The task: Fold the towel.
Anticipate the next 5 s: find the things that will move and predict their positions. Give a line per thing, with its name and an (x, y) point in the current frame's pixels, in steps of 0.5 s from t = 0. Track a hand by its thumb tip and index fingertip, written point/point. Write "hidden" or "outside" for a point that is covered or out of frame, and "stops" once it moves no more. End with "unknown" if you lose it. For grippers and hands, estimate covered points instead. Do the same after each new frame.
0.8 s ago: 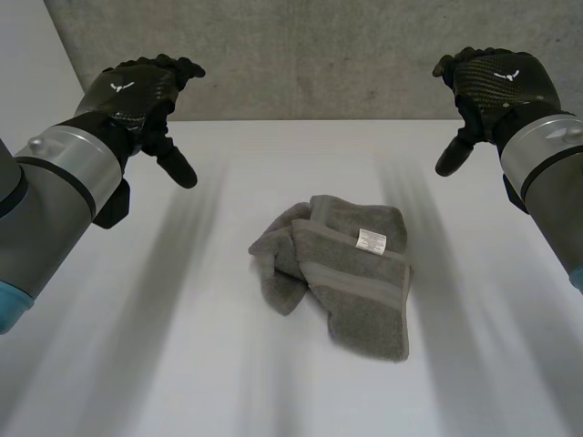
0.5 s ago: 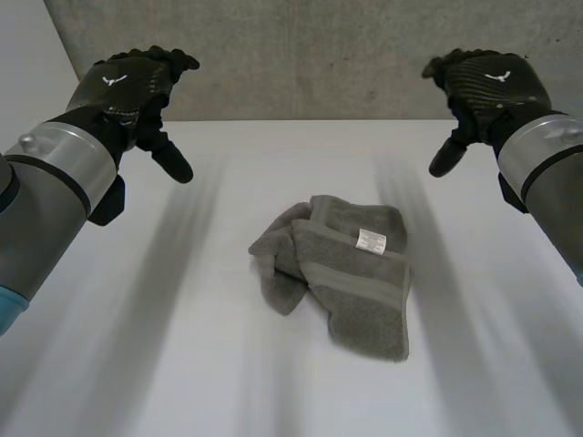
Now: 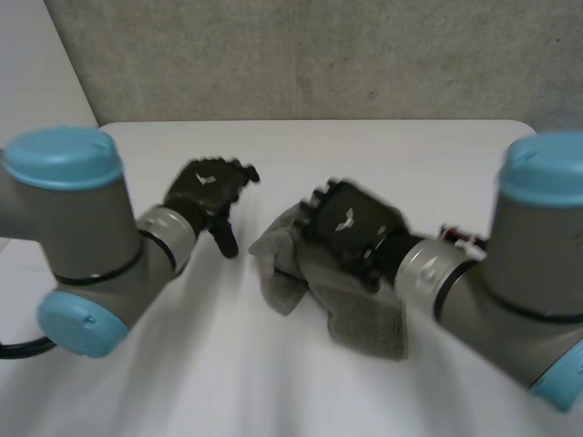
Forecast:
gray towel: (339, 269) (326, 243) (325, 220) (333, 243) (329, 283) (328, 259) (328, 259) (329, 258) (330, 258) (319, 197) (305, 199)
left hand: (231, 252)/(256, 178) (219, 210)/(232, 164) (194, 166)/(202, 136) (179, 179)/(191, 147) (192, 231)/(206, 182) (191, 230)/(209, 149) (218, 301)/(250, 226) (230, 283)/(254, 230) (241, 266)/(257, 235) (180, 114)/(198, 82) (179, 122)/(190, 91)
right hand: (372, 288)/(302, 229) (400, 227)/(359, 186) (445, 181)/(423, 149) (476, 200)/(451, 172) (455, 237)/(422, 200) (455, 221)/(426, 156) (483, 276)/(459, 213) (482, 252)/(467, 211) (482, 229)/(475, 208) (534, 88)/(512, 63) (491, 104)/(473, 82)

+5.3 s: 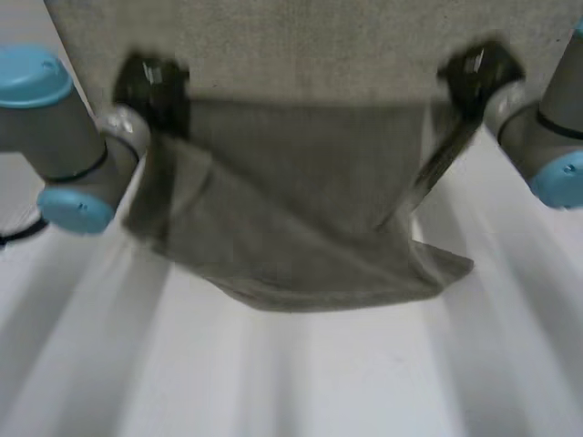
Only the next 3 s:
gray towel: (296, 200) (296, 141) (298, 208) (298, 205) (299, 202) (300, 205) (303, 199)
left hand: (178, 127)/(185, 96) (161, 162)/(174, 138) (171, 259)/(181, 231) (158, 254)/(168, 228) (144, 249)/(156, 224) (142, 253)/(154, 229) (129, 235)/(143, 210)
right hand: (465, 114)/(450, 94) (461, 160)/(441, 135) (463, 261)/(441, 227) (481, 248)/(464, 219) (499, 234)/(488, 211) (497, 240)/(486, 219) (503, 223)/(488, 204)

